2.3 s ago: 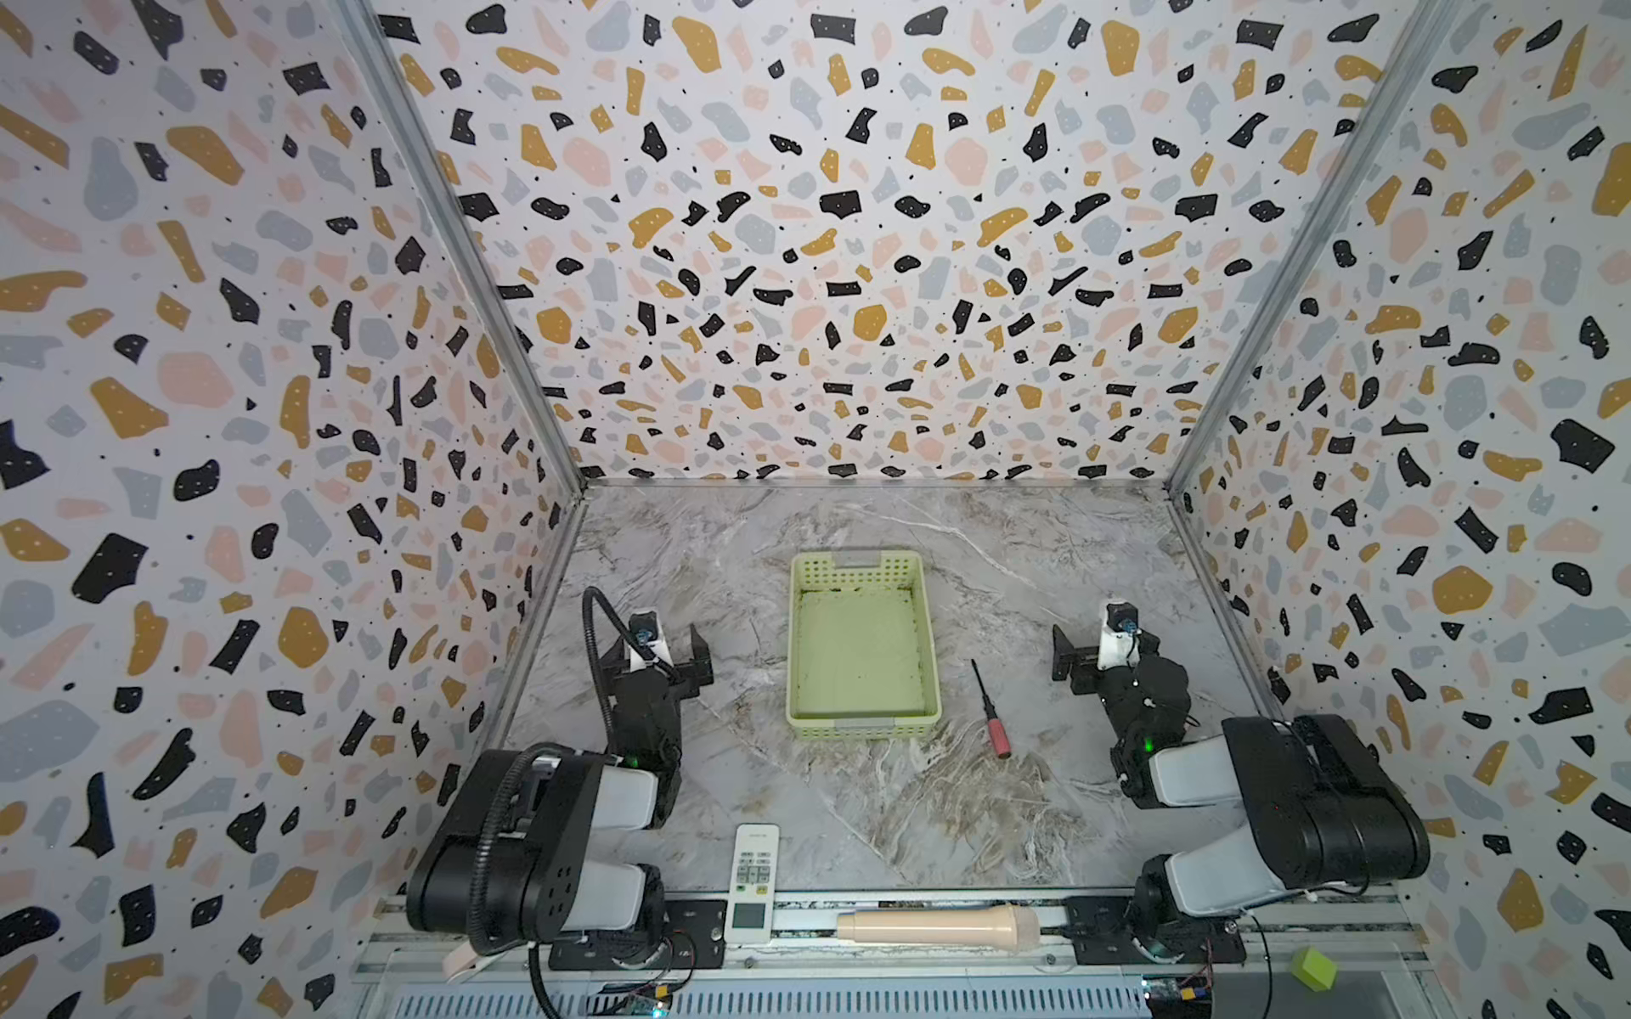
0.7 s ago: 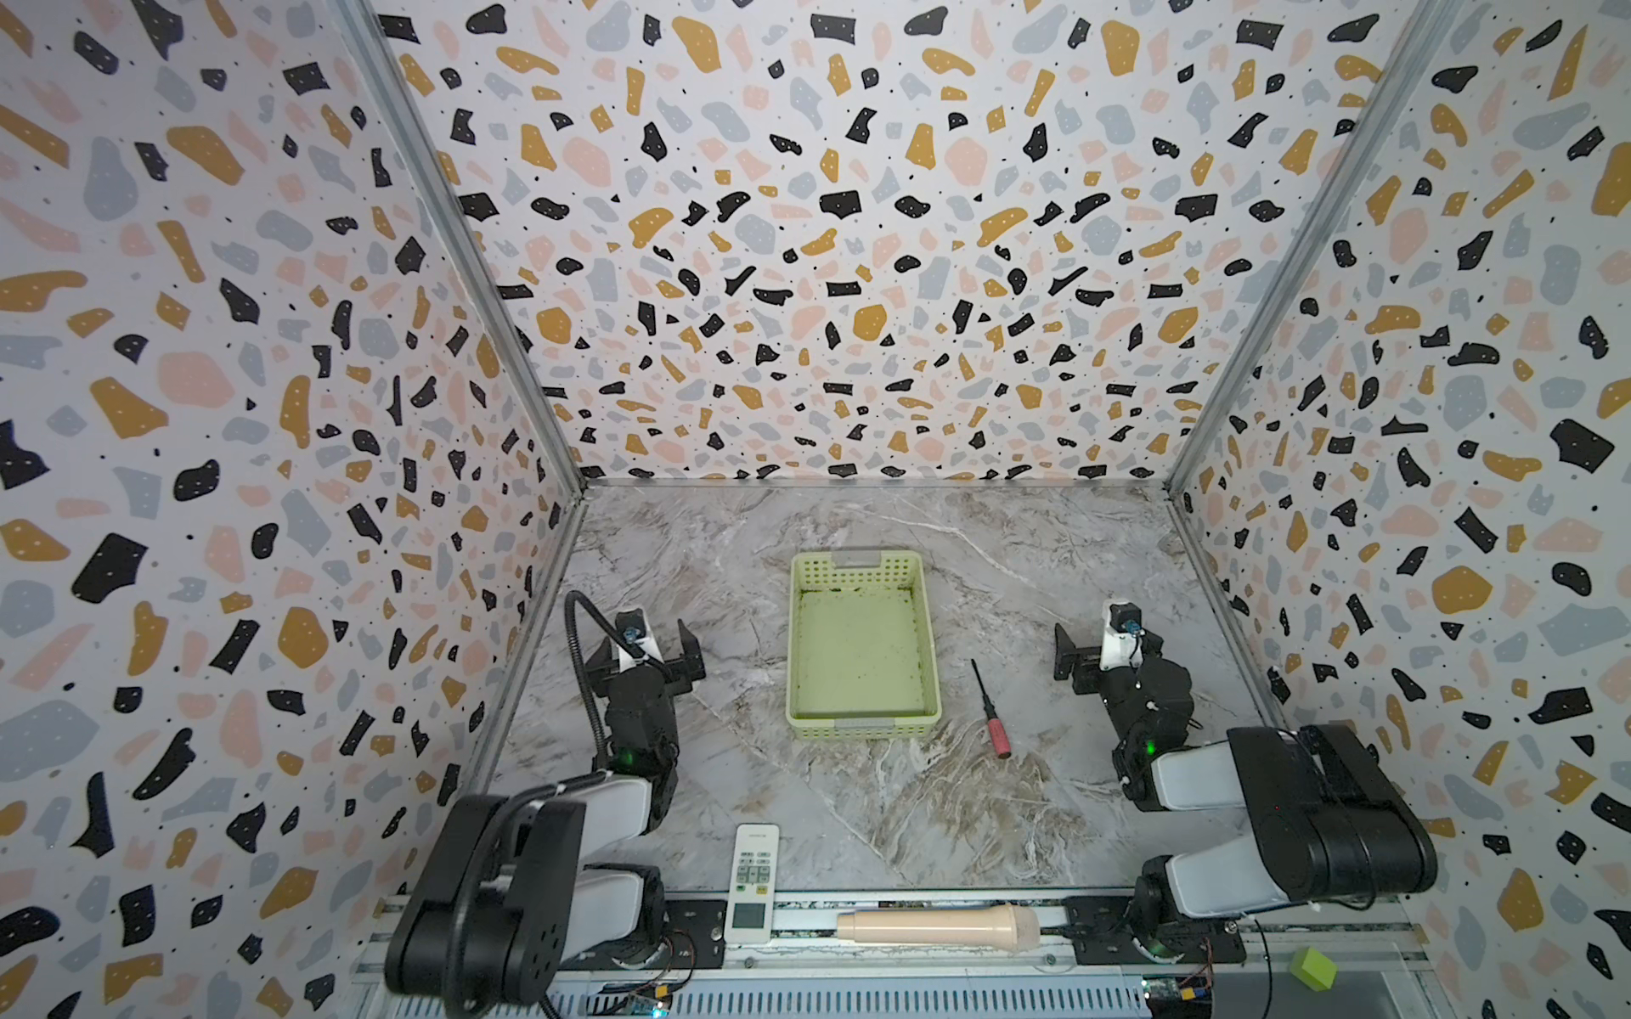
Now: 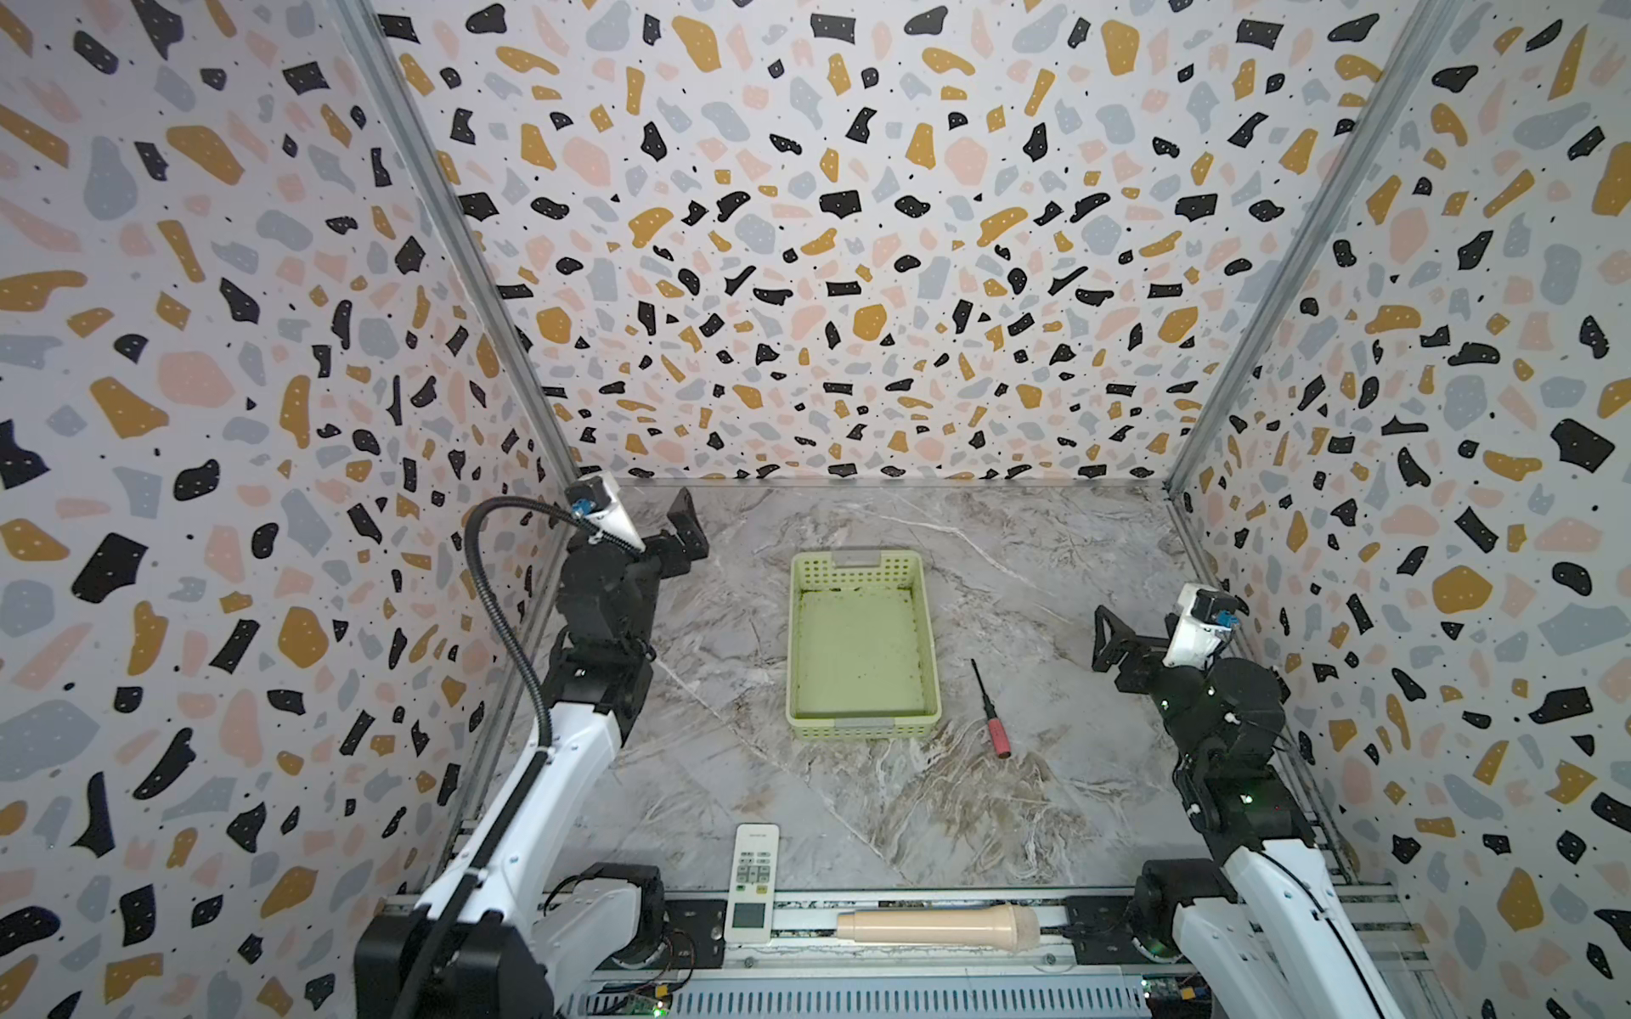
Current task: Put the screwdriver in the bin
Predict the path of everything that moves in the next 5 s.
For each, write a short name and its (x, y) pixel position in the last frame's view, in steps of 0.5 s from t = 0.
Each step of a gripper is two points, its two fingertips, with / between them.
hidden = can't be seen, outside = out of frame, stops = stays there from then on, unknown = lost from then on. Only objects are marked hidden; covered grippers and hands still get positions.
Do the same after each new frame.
red-handled screwdriver: (991, 711) (991, 711) (991, 711) (991, 711) (991, 711) (991, 711) (991, 711) (991, 711) (995, 709) (989, 658) (913, 619)
left gripper: (607, 494)/(683, 489) (638, 477)/(709, 468) (654, 485)/(722, 479) (662, 492)/(728, 487) (675, 499)/(740, 495) (686, 504)/(749, 503) stops
right gripper: (1098, 606)/(1180, 611) (1020, 654)/(1091, 652) (986, 702)/(1046, 698) (978, 726)/(1026, 720) (981, 732)/(1021, 727) (982, 735)/(1017, 730) (985, 736)/(1012, 731) (986, 736)/(1009, 731) (990, 734)/(1013, 729) (984, 687)/(1007, 682) (910, 649)/(933, 642)

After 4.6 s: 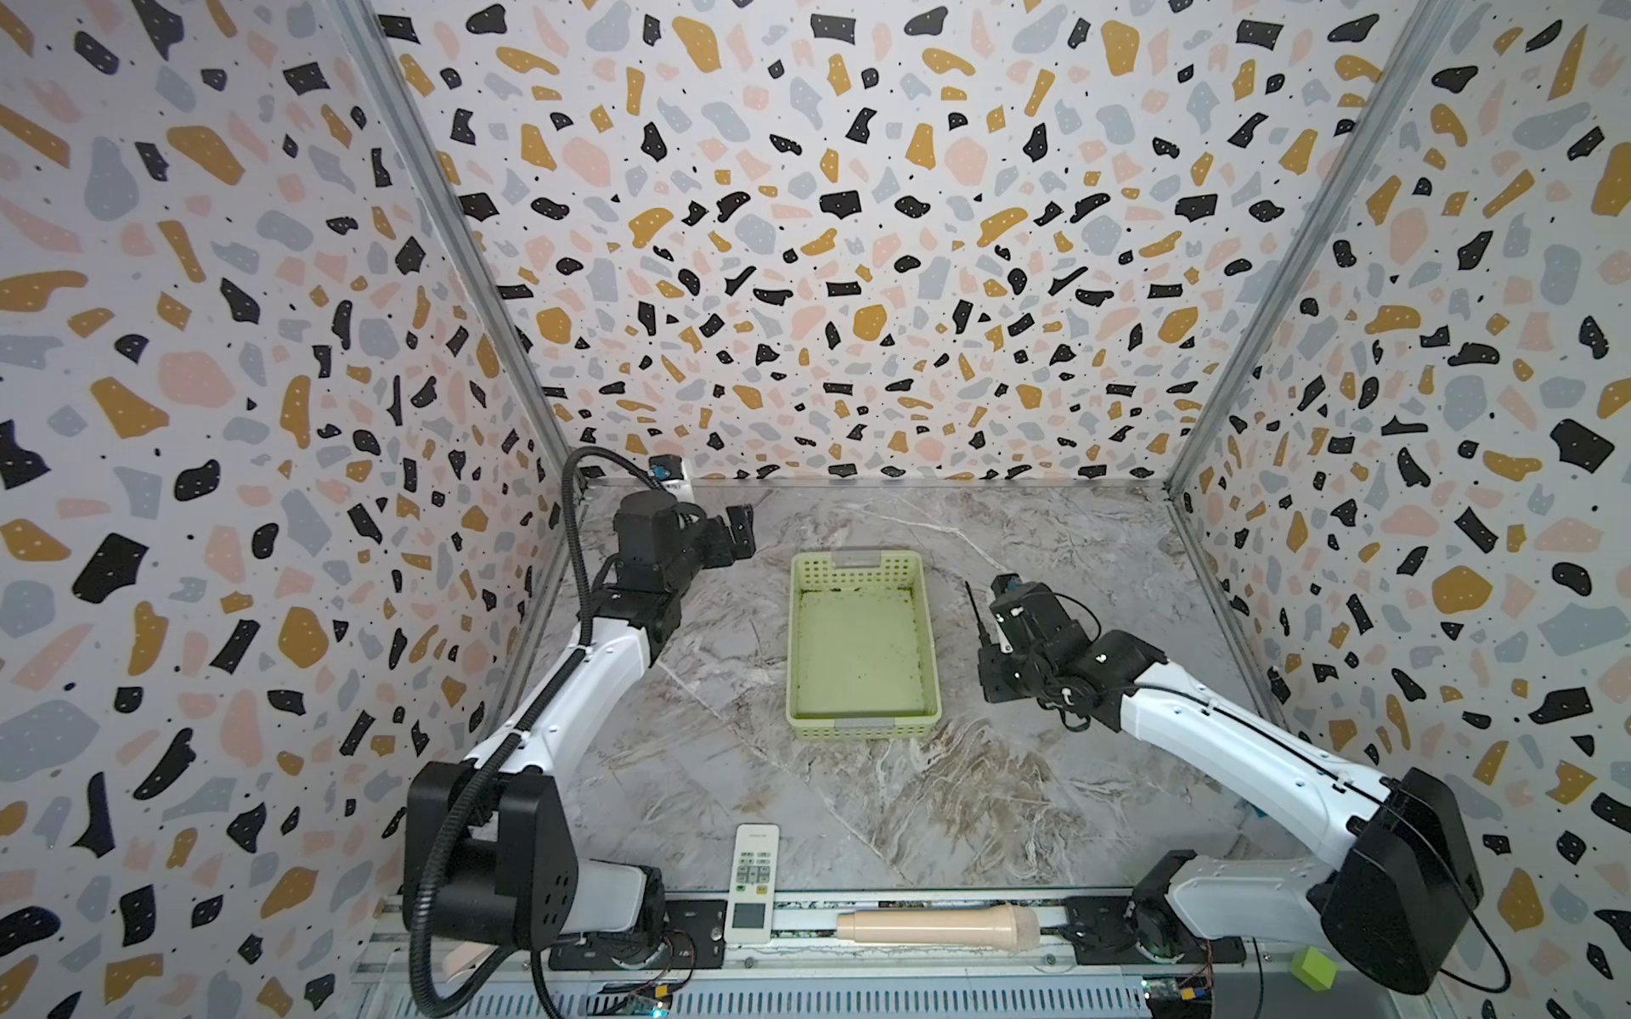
red-handled screwdriver: (986, 639) (887, 611) (865, 637) (856, 650) stops
left gripper: (688, 507)/(752, 507) (688, 507)/(752, 507) (688, 503)/(752, 503) (688, 502)/(752, 502) (683, 502)/(747, 502) (677, 501)/(742, 499) (670, 499)/(737, 497) (661, 512)/(727, 510) (640, 527)/(708, 522) (627, 589)/(698, 583) (609, 650)/(678, 639)
right gripper: (981, 670)/(1004, 665) (884, 642)/(907, 634) (862, 664)/(885, 654) (854, 675)/(877, 665) (849, 675)/(884, 660) (855, 636)/(897, 619) (862, 596)/(910, 578) (954, 585)/(1014, 578) (1012, 594)/(1083, 594) (1027, 599)/(1098, 599) (1030, 601)/(1101, 601)

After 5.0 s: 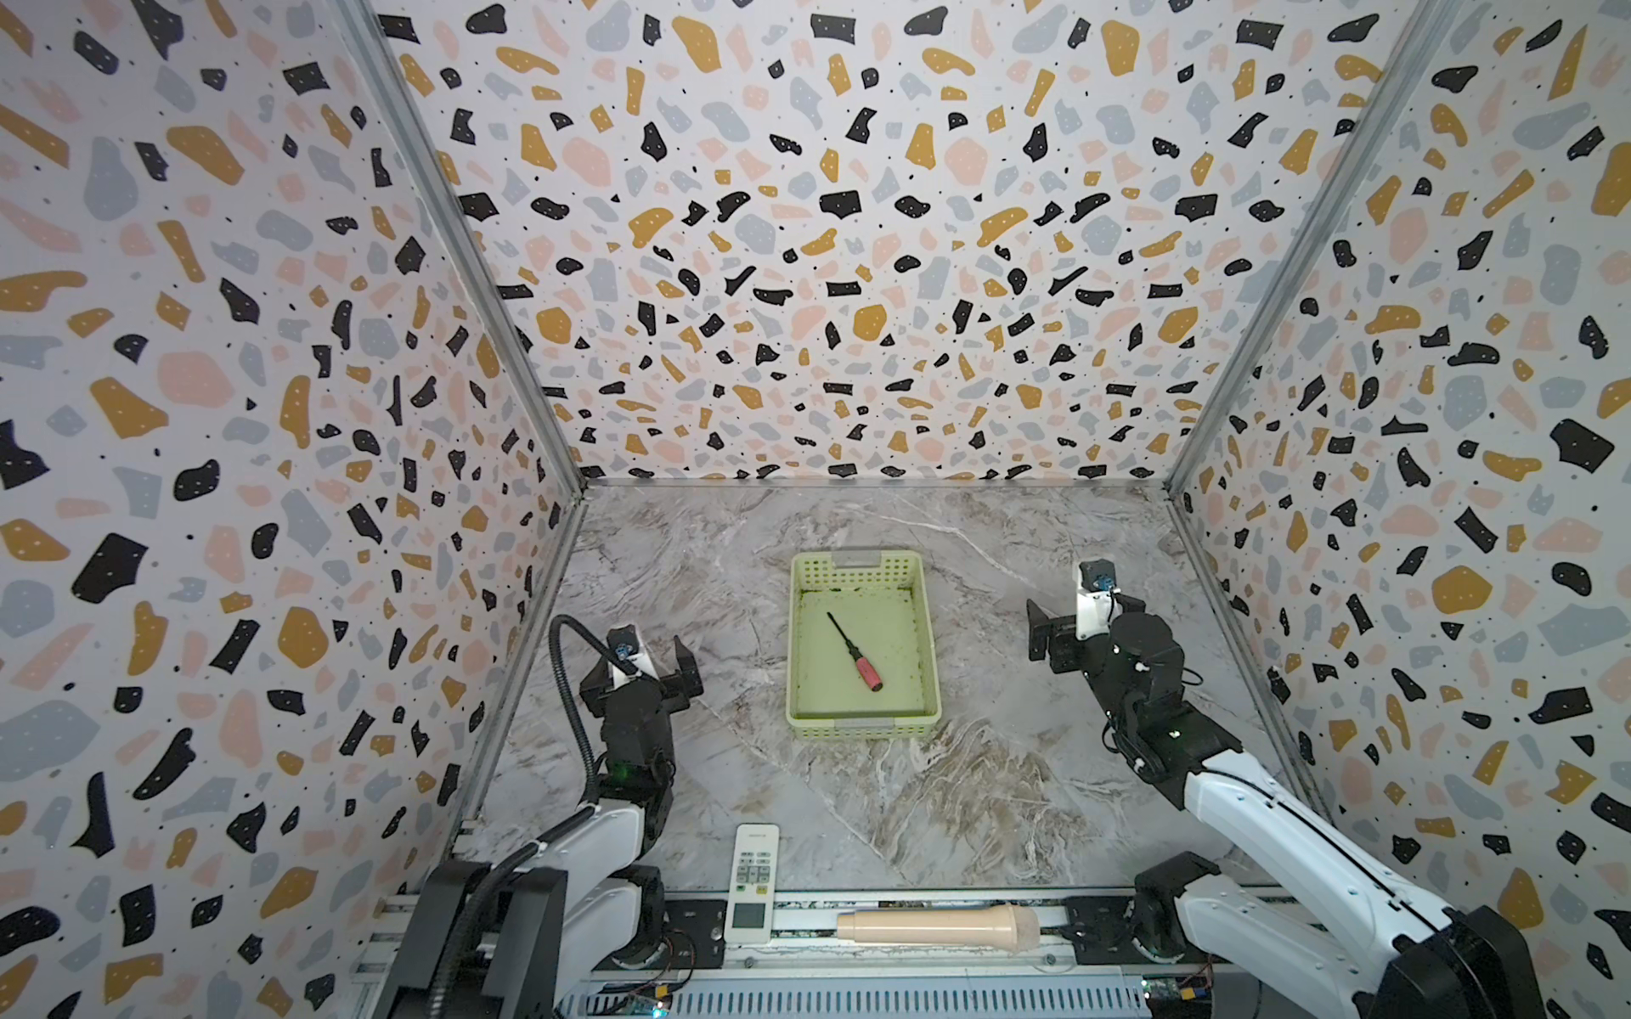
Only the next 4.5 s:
right gripper: (1029, 601)/(1101, 601) (1039, 612)/(1111, 613) (1057, 612)/(1130, 615) stops

